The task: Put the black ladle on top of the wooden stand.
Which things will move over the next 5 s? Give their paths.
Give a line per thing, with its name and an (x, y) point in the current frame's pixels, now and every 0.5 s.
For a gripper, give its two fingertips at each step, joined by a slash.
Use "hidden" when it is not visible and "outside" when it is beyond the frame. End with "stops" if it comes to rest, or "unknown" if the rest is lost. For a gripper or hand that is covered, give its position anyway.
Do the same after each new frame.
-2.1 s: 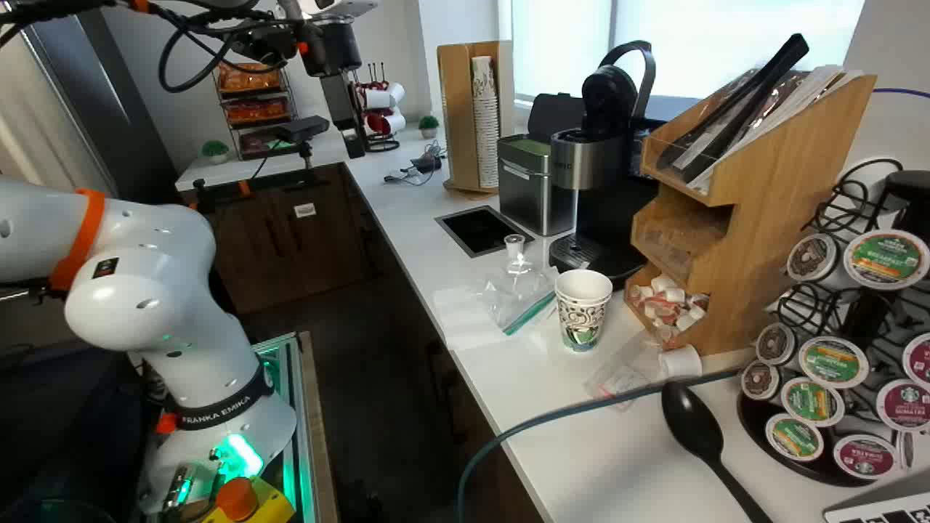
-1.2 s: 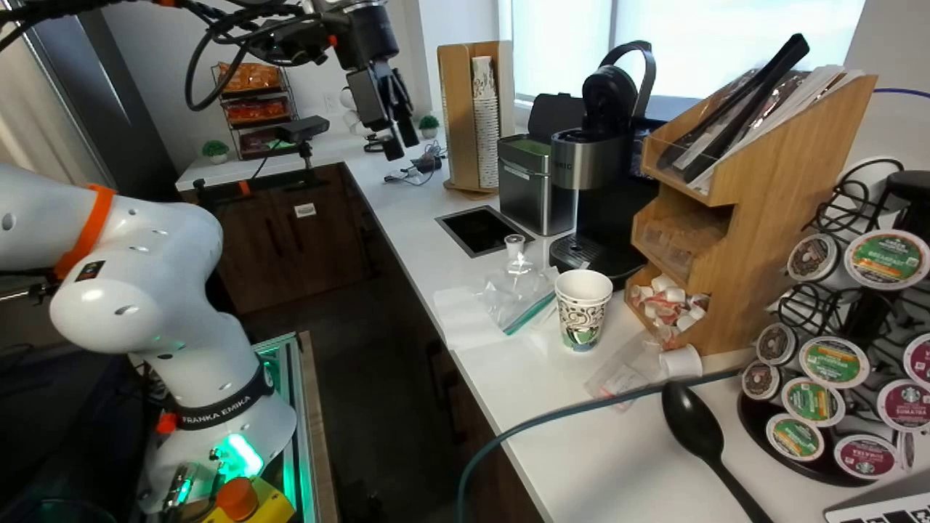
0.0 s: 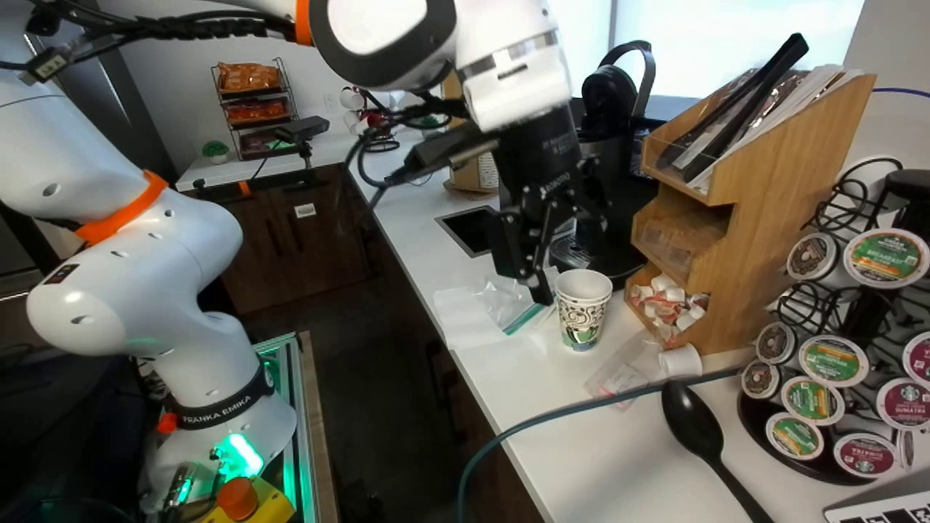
black ladle: (718, 459) (718, 459) (718, 459) (718, 459) (718, 459) (719, 458) (735, 441) (751, 415) (755, 244) (696, 65) (685, 43)
gripper: (545, 301)/(595, 257) (632, 422)/(701, 379) outside/(819, 494) (694, 506)/(774, 470) (687, 504)/(755, 476) (705, 498)/(746, 483) outside (783, 481)/(799, 473) (833, 281)/(845, 266) (757, 28)/(757, 20) (764, 4)/outside

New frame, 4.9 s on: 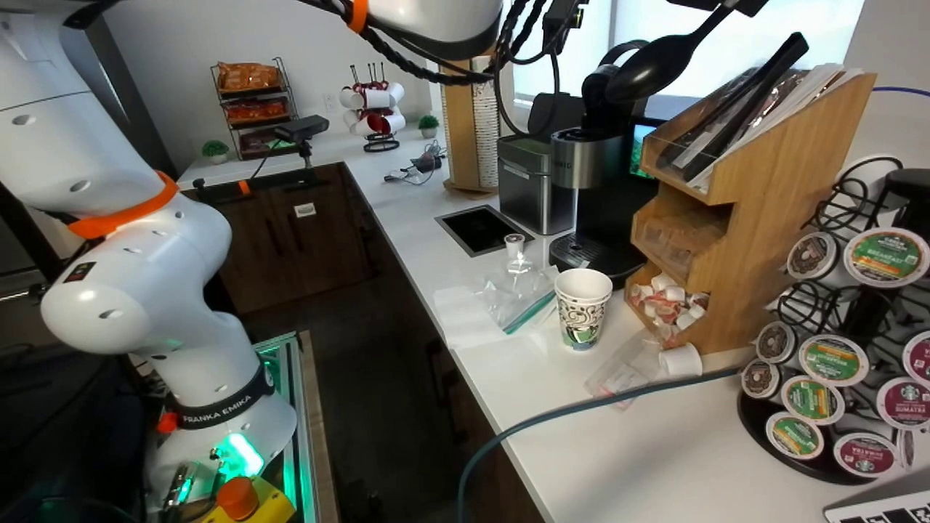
black ladle: (684, 45) (694, 41) (712, 54) (754, 50) (832, 18) (811, 24) (777, 42) (765, 60) (753, 76) (741, 83) (730, 90)
gripper: (763, 5)/outside outside (760, 13)/(749, 14) outside outside outside outside (831, 26)/(820, 27) (810, 31)/(799, 32) (792, 47)/(781, 48) (765, 49)/(755, 49)

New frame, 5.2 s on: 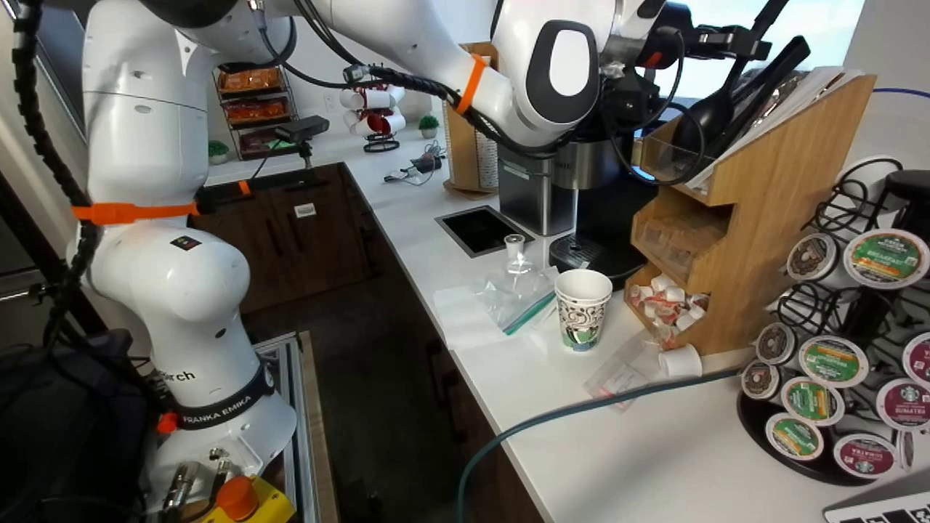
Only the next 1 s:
gripper: (766, 53)/(756, 54) (769, 44)/(750, 47) (780, 24)/(730, 33)

